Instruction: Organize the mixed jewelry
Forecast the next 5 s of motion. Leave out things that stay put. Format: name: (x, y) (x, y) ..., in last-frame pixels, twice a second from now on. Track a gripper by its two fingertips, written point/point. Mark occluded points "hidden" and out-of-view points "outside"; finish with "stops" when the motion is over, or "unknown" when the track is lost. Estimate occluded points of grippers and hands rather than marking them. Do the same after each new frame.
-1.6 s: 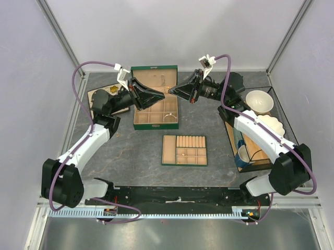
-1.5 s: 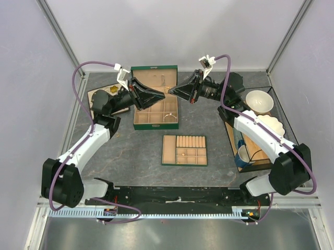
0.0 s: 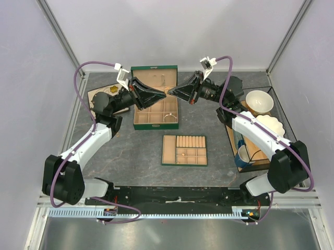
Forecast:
small gold ring: (166, 90) (166, 91) (166, 91) (166, 91) (167, 91) (169, 102) (170, 111) (170, 114) (170, 115) (169, 114) (175, 114)
robot's left gripper: (166, 93)/(166, 94) (166, 93)/(166, 94) (166, 93)/(166, 94) (166, 93)/(166, 93) (167, 92)/(167, 92) (168, 102)/(168, 102) (168, 113)/(168, 113) (169, 115)/(169, 115) (169, 116)/(169, 116) (169, 117)/(169, 117) (164, 105)/(166, 113)
robot's right gripper: (169, 91)/(169, 91) (168, 92)/(168, 92) (168, 93)/(168, 93) (168, 93)/(168, 93) (168, 101)/(170, 96) (173, 101)/(176, 92) (173, 111)/(175, 104) (172, 113)/(173, 107) (170, 115)/(171, 111) (170, 114)/(170, 114) (173, 108)/(173, 108)

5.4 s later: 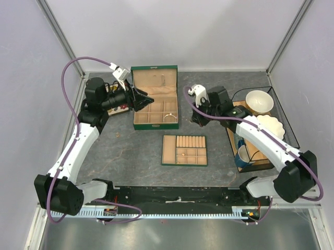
small gold ring: (191, 121) (197, 129) (202, 137) (201, 140) (201, 140) (200, 138) (200, 138) (201, 138) (200, 139) stops
robot's left gripper: (147, 94)/(153, 99) (139, 97)/(147, 99) (133, 98)/(142, 100) (132, 99)/(141, 100) (132, 100)/(141, 101) stops
robot's right gripper: (191, 119)/(191, 119) (204, 132)/(204, 132) (203, 135)/(203, 135) (202, 140)/(202, 140) (201, 140)/(201, 140) (201, 138)/(201, 138) (201, 137)/(201, 137) (201, 137)/(201, 137) (201, 139)/(201, 139) stops

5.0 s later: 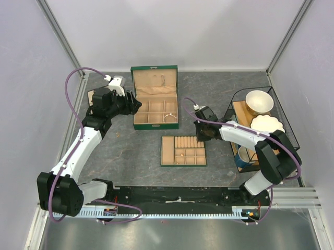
robot's left gripper: (132, 102)/(141, 103) (132, 102)/(141, 103) (132, 103)/(141, 104) (132, 102)/(141, 104) (129, 104)/(139, 105) (115, 115)/(127, 120) (111, 127)/(119, 133) (115, 132)/(119, 137) (116, 131)/(119, 135) (118, 134)/(120, 138) (118, 134)/(120, 137)
robot's right gripper: (199, 139)/(199, 139) (198, 139)/(198, 139) (196, 139)/(198, 139) (194, 138)/(198, 137) (191, 130)/(196, 128) (185, 117)/(196, 112) (184, 120)/(195, 114) stops

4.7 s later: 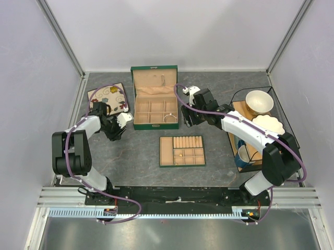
small gold ring: hidden hidden hidden hidden (134, 127) (153, 125) (163, 124) (164, 125) stops
robot's left gripper: (118, 134)/(120, 138) (118, 134)/(120, 138) (119, 135)/(120, 137) (120, 136)/(120, 136) (133, 127)/(133, 127) (158, 124)/(158, 124) (162, 124)/(162, 124) (163, 126)/(163, 126) stops
robot's right gripper: (185, 122)/(195, 117) (185, 122)/(196, 116) (186, 121)/(196, 116) (186, 121)/(196, 116) (179, 121)/(189, 115) (175, 118)/(178, 105) (174, 131)/(172, 118) (168, 129)/(166, 117) (163, 130)/(162, 121) (163, 131)/(162, 124) (164, 129)/(163, 124)

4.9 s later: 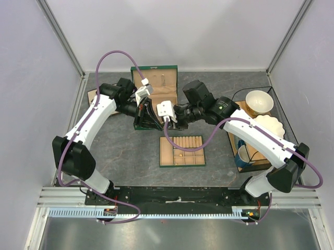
small gold ring: (163, 127) hidden hidden hidden hidden hidden (162, 99) (161, 92) (160, 89) stops
robot's left gripper: (163, 129)/(163, 129) (163, 129)/(163, 129) (163, 130)/(163, 130) (163, 130)/(163, 130) (163, 130)/(162, 131) (160, 119)/(157, 126) (155, 110)/(157, 119) (155, 93)/(158, 99) (156, 89)/(157, 94) stops
robot's right gripper: (164, 129)/(163, 123) (164, 131)/(163, 125) (164, 130)/(163, 125) (164, 130)/(163, 127) (164, 130)/(164, 130) (164, 129)/(164, 129) (164, 108)/(164, 108) (165, 91)/(165, 91) (162, 91)/(162, 91) stops

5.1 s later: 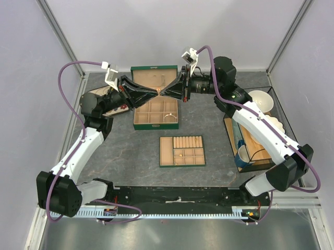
small gold ring: (159, 90) (158, 90) (158, 90) (158, 90) (158, 90) (159, 92) (164, 104) (166, 113) (166, 115) stops
robot's left gripper: (157, 91)/(157, 92) (157, 92)/(157, 92) (157, 92)/(157, 92) (157, 92)/(157, 92) (157, 92)/(157, 92) (158, 95)/(158, 95) (162, 106)/(162, 106) (164, 114)/(164, 114) (165, 117)/(165, 117) stops
robot's right gripper: (161, 92)/(161, 92) (160, 92)/(160, 92) (160, 92)/(160, 92) (159, 92)/(159, 92) (159, 96)/(161, 91) (166, 106)/(169, 95) (171, 109)/(174, 95) (166, 113)/(170, 102) (166, 112)/(168, 106) (167, 118)/(168, 111) (167, 118)/(168, 113)

